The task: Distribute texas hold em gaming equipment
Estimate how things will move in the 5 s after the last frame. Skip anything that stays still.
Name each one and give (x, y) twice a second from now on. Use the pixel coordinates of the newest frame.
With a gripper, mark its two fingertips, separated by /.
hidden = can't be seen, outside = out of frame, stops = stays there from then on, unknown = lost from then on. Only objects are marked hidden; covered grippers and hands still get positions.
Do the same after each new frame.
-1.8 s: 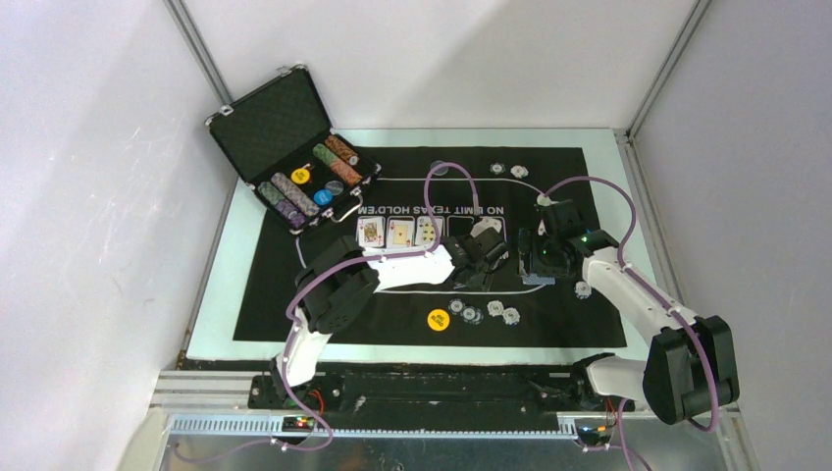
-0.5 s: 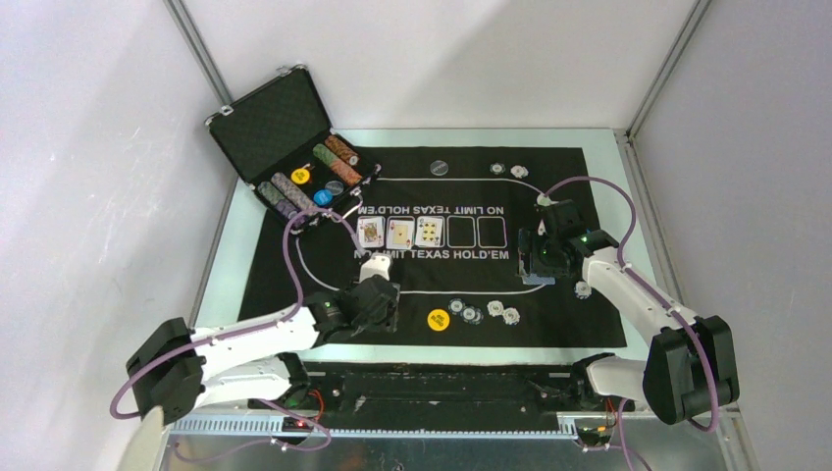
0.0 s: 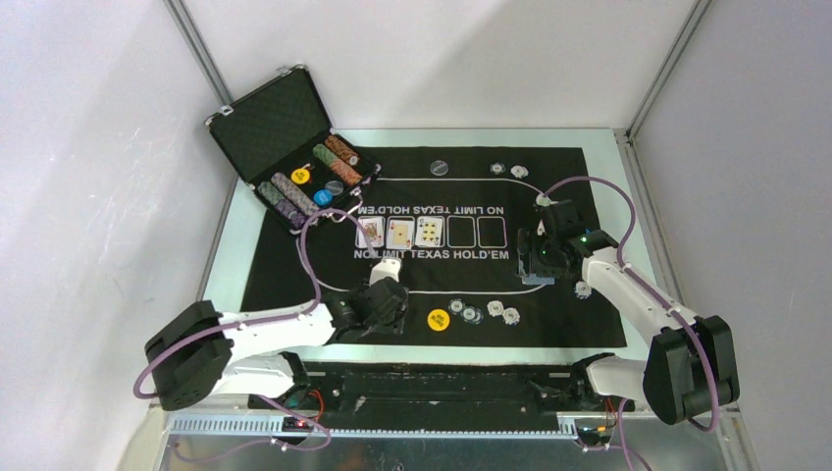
deck of blue-backed cards: (537, 267) (528, 272) (500, 287) (476, 299) (469, 301) (467, 301) (467, 301) (468, 301) (469, 301) (470, 301) (474, 295)
blue-backed playing card: (537, 267) (528, 272) (500, 287) (475, 297) (468, 298) (465, 298) (465, 298) (464, 297) (463, 294) (459, 290) (447, 278)
left gripper: (402, 329)/(380, 325) (409, 325)/(380, 323) (420, 295)/(394, 304) (438, 277)/(425, 292) (451, 281)/(445, 293) (459, 282)/(453, 294) (458, 284)/(455, 291) (454, 282)/(453, 288) (451, 281)/(450, 285) (446, 281)/(445, 284) (434, 280)/(433, 282)
right gripper: (523, 269)/(553, 269) (512, 276)/(542, 272) (486, 292)/(514, 283) (463, 305)/(490, 292) (457, 307)/(483, 293) (455, 307)/(481, 293) (455, 307)/(481, 293) (456, 307)/(482, 293) (457, 307)/(484, 293) (459, 307)/(485, 293) (464, 301)/(490, 288)

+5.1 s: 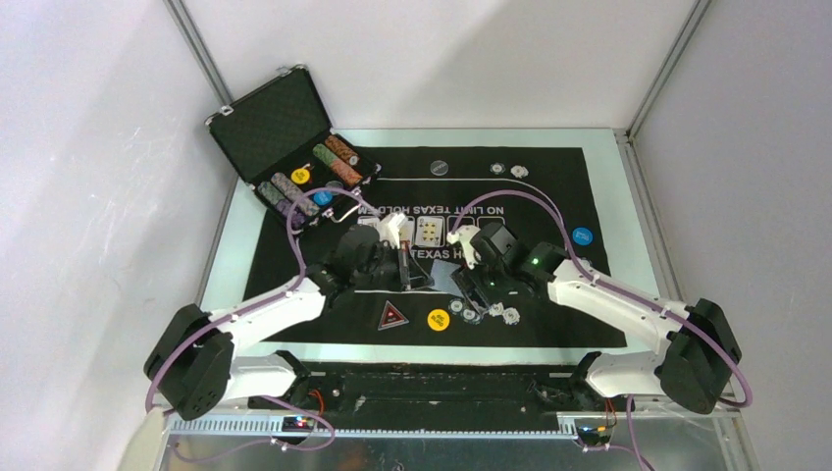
deck of blue-backed cards: (474, 294) (488, 282) (502, 275) (510, 273) stops
blue-backed playing card: (446, 277) (437, 269) (439, 265) (449, 251) (460, 235) stops
blue-backed playing card: (474, 294) (488, 282) (502, 275) (510, 273) stops
left gripper: (433, 280)/(432, 282) (427, 273)/(425, 276) (433, 255)/(431, 257) (449, 235)/(447, 236) (464, 218)/(461, 220) (464, 213)/(461, 215) (463, 213)/(459, 215) (462, 211)/(449, 214) (467, 211)/(446, 212) (487, 221)/(463, 218) (490, 230)/(470, 222)
right gripper: (464, 301)/(490, 288) (477, 287)/(504, 277) (488, 279)/(518, 271) (495, 276)/(525, 270) stops

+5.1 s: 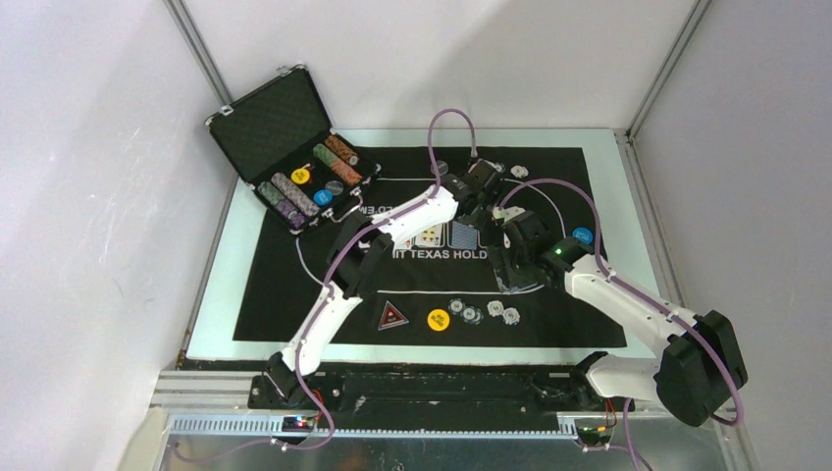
deck of blue-backed cards: (514, 273) (514, 273) (514, 273) (514, 273) (511, 275) (499, 282) (485, 290) stops
blue-backed playing card: (514, 273) (514, 273) (514, 273) (514, 273) (511, 275) (499, 282) (485, 290) stops
left gripper: (490, 230)/(471, 223) (489, 232)/(469, 224) (486, 232)/(467, 224) (486, 232)/(467, 224) (471, 213)/(449, 212) (448, 220)/(427, 228) (466, 257)/(455, 266) (467, 261)/(460, 273) (469, 264)/(464, 277) (476, 271)/(472, 281) (475, 273)/(473, 279)
right gripper: (499, 277)/(529, 271) (499, 277)/(529, 271) (499, 277)/(529, 271) (499, 277)/(529, 271) (497, 279)/(527, 272) (485, 286)/(514, 277) (472, 296)/(499, 285) stops

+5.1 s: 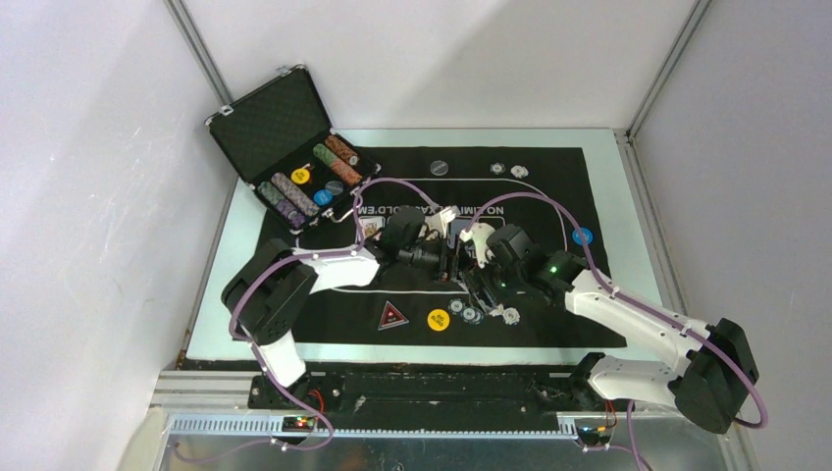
deck of blue-backed cards: (484, 291) (485, 291) (486, 291) (498, 284) (514, 272) (526, 264) stops
blue-backed playing card: (481, 288) (474, 283) (465, 276) (462, 262) (466, 243) (472, 227) (484, 225) (495, 237) stops
left gripper: (474, 273)/(473, 278) (469, 268)/(468, 272) (461, 267)/(460, 270) (460, 256)/(458, 258) (462, 238)/(460, 240) (468, 222)/(466, 224) (480, 219)/(477, 220) (494, 235)/(491, 235) (489, 235)/(486, 235) (489, 231)/(484, 231) (495, 227)/(479, 228)
right gripper: (472, 297)/(498, 285) (473, 297)/(499, 285) (474, 297)/(500, 285) (485, 289)/(512, 280) (500, 275)/(529, 269) (511, 267)/(541, 262) stops

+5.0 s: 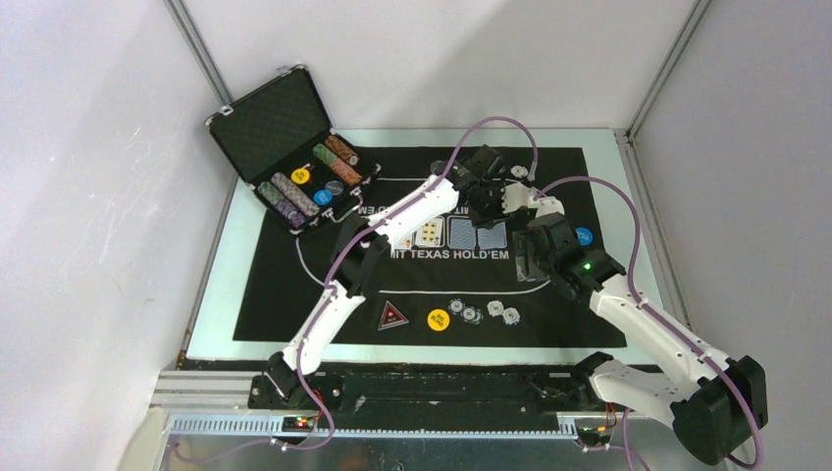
left gripper: (494, 228)/(478, 228) (500, 225)/(481, 230) (490, 224)/(467, 220) (489, 230)/(460, 231) (495, 234)/(467, 237) (499, 233)/(471, 236) (503, 232)/(474, 234) (510, 220)/(482, 223) (493, 207)/(465, 211) (396, 229)/(368, 239) (352, 251)/(326, 268)

